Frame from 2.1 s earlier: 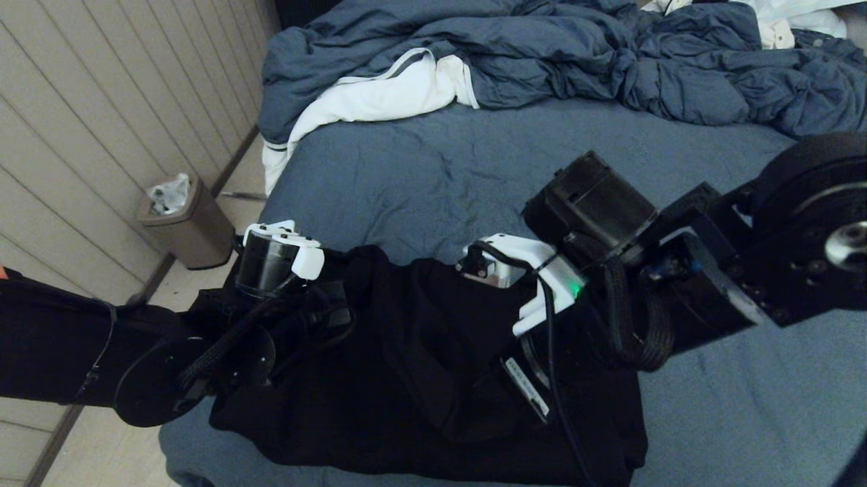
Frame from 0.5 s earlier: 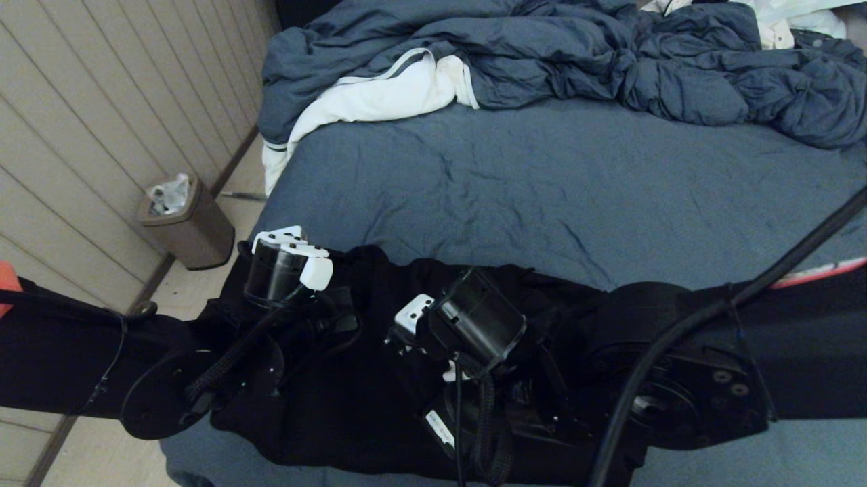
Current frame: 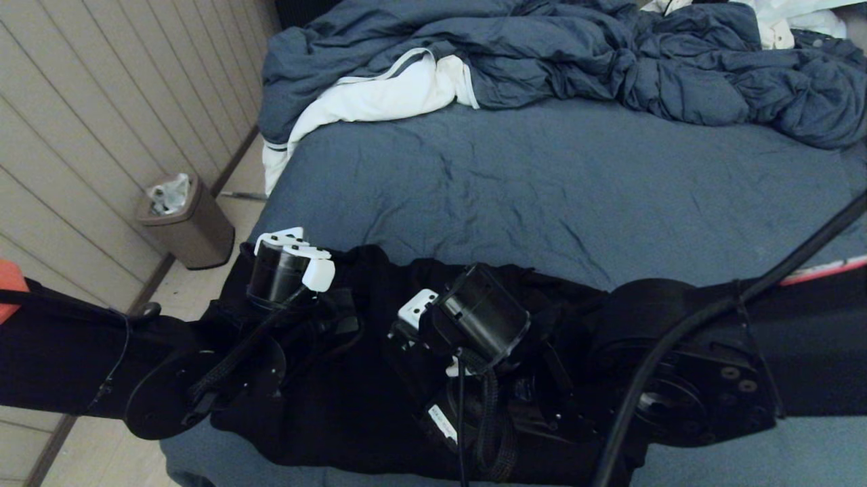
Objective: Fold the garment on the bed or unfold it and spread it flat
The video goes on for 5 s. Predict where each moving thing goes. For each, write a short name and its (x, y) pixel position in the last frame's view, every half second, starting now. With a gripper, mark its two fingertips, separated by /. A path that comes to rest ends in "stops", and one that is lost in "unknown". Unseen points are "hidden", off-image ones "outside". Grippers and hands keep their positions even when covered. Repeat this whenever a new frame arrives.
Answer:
robot's right gripper: (423, 412)/(475, 357) (416, 411)/(472, 352) (414, 413)/(470, 350) (421, 415)/(477, 351) (425, 407)/(474, 353) (422, 407)/(475, 348) (422, 407)/(476, 348) (425, 403)/(471, 352) (423, 407)/(475, 349) (434, 402)/(470, 359) (453, 380)/(456, 377)

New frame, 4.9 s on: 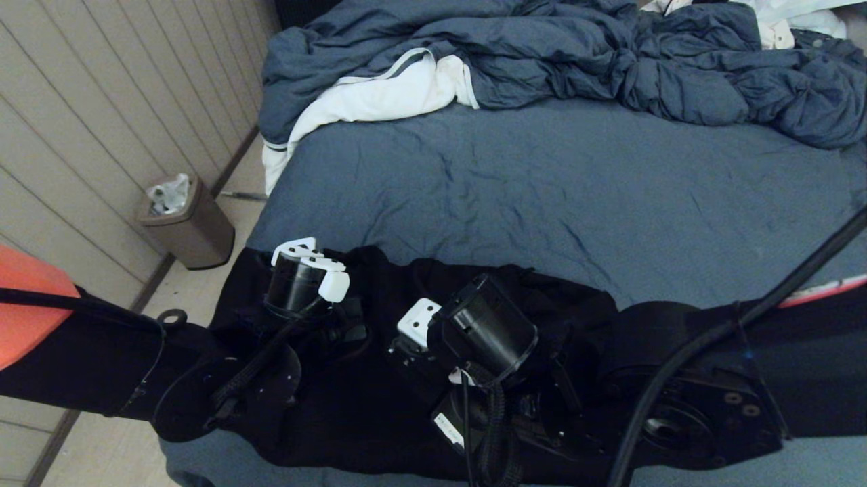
black hoodie: (423, 368) (425, 357) (428, 346) stops
robot's right gripper: (452, 383)/(455, 379) (483, 274)/(487, 272) (482, 179)/(486, 177) (474, 189)/(477, 187) (471, 197)/(474, 195) (475, 199)/(478, 197) (460, 186)/(491, 172) (461, 179)/(508, 171) (462, 172)/(515, 165) (488, 180)/(522, 174) (494, 202)/(545, 192)

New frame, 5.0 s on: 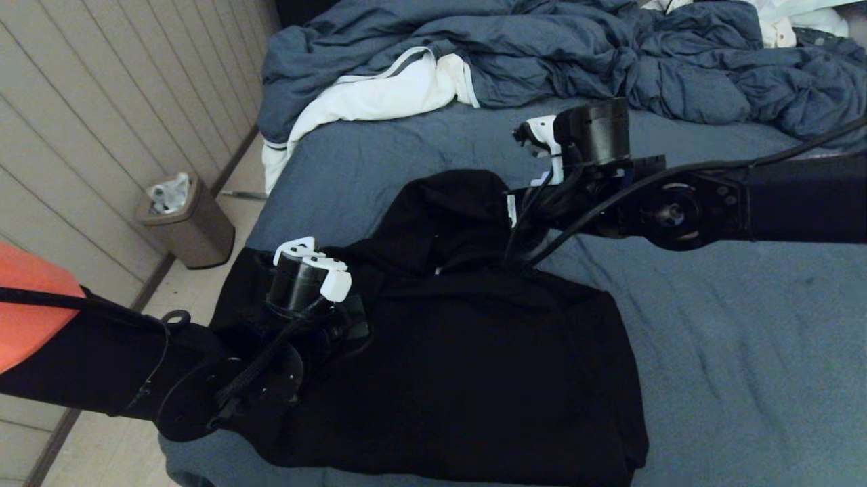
robot's right gripper: (494, 202)/(545, 192) (487, 216)/(544, 203) (490, 220)/(521, 212) (496, 227)/(498, 226) (500, 212)/(502, 211) (500, 178)/(502, 178) (531, 121)/(533, 121) (600, 114)/(602, 113) (651, 216)/(653, 216) (655, 317)/(658, 317) (617, 310)/(619, 310)

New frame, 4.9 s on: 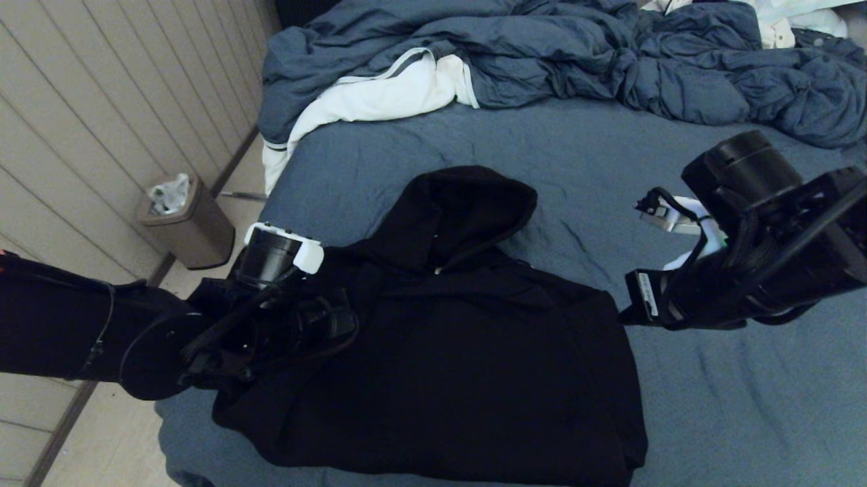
robot's left gripper: (351, 313)/(352, 313) (347, 300)/(348, 299) (326, 280)/(328, 279) (356, 272)/(357, 271) (406, 274)/(408, 274) (410, 277)/(412, 277) (423, 296)/(431, 296) (401, 290)/(443, 284) (378, 274)/(429, 262) (380, 279)/(438, 268) (399, 300)/(461, 293)
robot's right gripper: (628, 316)/(630, 317) (566, 281)/(568, 281) (505, 286)/(507, 286) (515, 278)/(517, 278) (542, 250)/(544, 250) (550, 240)/(551, 240) stops

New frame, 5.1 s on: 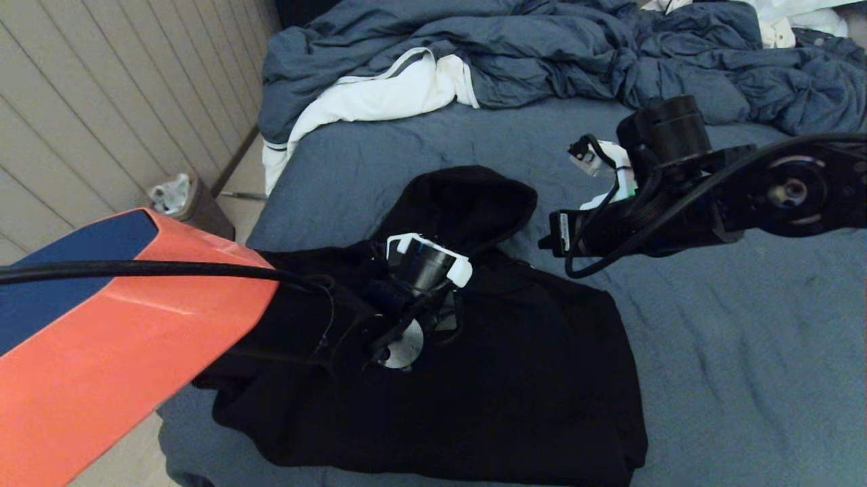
robot's left gripper: (399, 302)/(460, 295) (411, 295)/(439, 291) (431, 329)/(433, 329) (450, 421)/(453, 422) (470, 443)/(477, 445) (449, 432)/(510, 456) (416, 344)/(505, 362) (369, 306)/(414, 304) (413, 338)/(414, 338) (437, 408)/(439, 408) (403, 436)/(405, 437)
robot's right gripper: (549, 242)/(550, 242) (547, 242)/(549, 242) (547, 242)/(548, 242) (546, 245)/(547, 245) (543, 250)/(545, 250) (542, 252)/(543, 252) (538, 258)/(540, 258) (520, 279)/(521, 279) (506, 296)/(507, 296) (486, 350)/(487, 349) (539, 451)/(541, 449)

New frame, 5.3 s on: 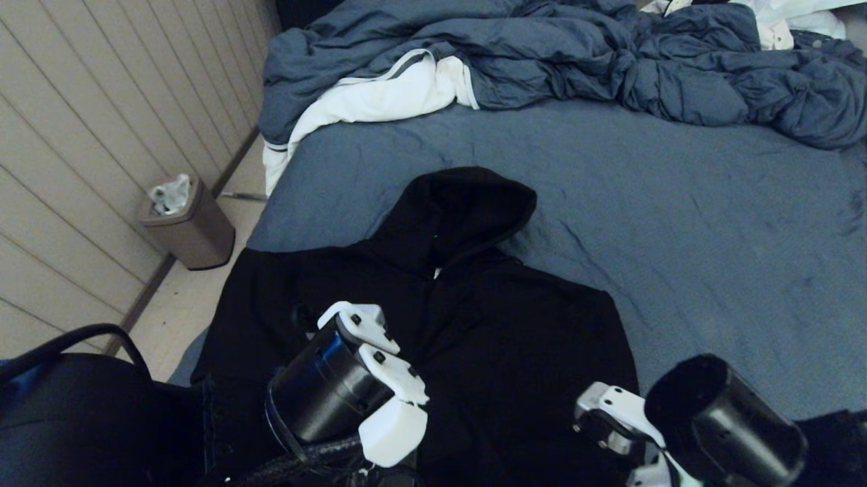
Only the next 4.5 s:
robot's left gripper: (403, 418)/(405, 418) (425, 394)/(427, 394) (452, 400)/(453, 401) (440, 448)/(442, 449) outside (428, 341)/(430, 341) (430, 317)/(451, 316) (422, 309)/(473, 308) (406, 304)/(462, 303) (417, 298)/(444, 297)
robot's right gripper: outside (603, 483)/(604, 481) (529, 397)/(531, 396) (517, 382)/(519, 381) (511, 369)/(513, 369) (511, 306)/(513, 305) (518, 266)/(520, 265) stops

